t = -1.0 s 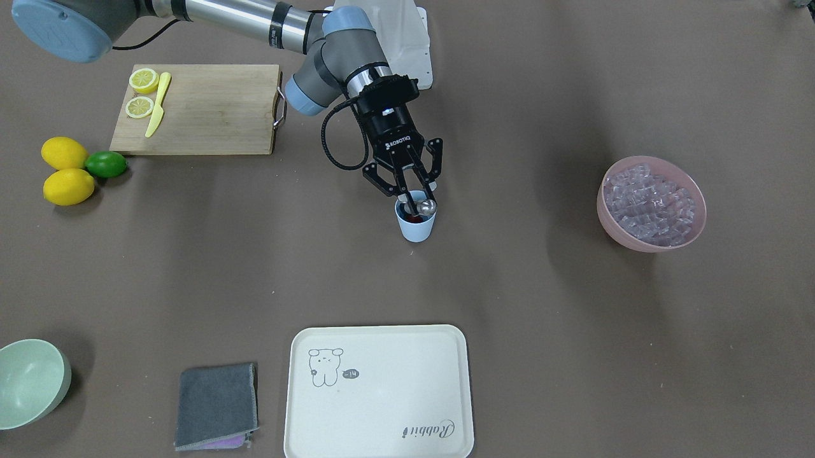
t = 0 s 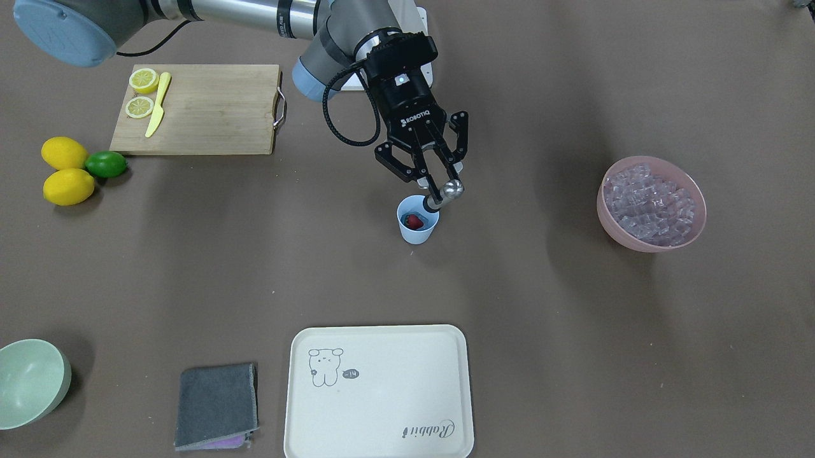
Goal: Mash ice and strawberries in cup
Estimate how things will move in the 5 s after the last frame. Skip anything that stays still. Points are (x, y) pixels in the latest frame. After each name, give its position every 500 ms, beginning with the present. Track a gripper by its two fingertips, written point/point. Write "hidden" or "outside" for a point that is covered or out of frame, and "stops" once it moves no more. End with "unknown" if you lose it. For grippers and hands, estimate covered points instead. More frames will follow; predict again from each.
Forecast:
steel muddler with black tip: (441, 197) (380, 248) (319, 298) (217, 305) (87, 270) (76, 245) (69, 237) (69, 240) (78, 247) (84, 249) (91, 250)
robot's right gripper: (462, 197)/(444, 205) (469, 221)/(447, 230) (387, 295)/(364, 304) (217, 336)/(195, 344) (92, 310)/(72, 311) (83, 280)/(65, 280) (77, 269)/(60, 270) (75, 274)/(58, 274) (83, 280)/(67, 279) (88, 280)/(72, 279) (97, 282)/(82, 281)

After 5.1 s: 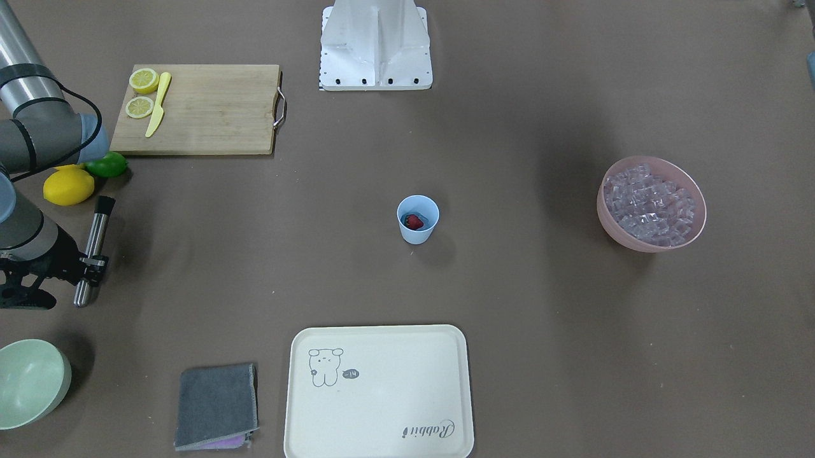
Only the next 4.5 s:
robot's right gripper: (99, 283)/(83, 282) (110, 287)/(72, 285) (84, 302)/(27, 301) outside outside outside outside outside outside outside

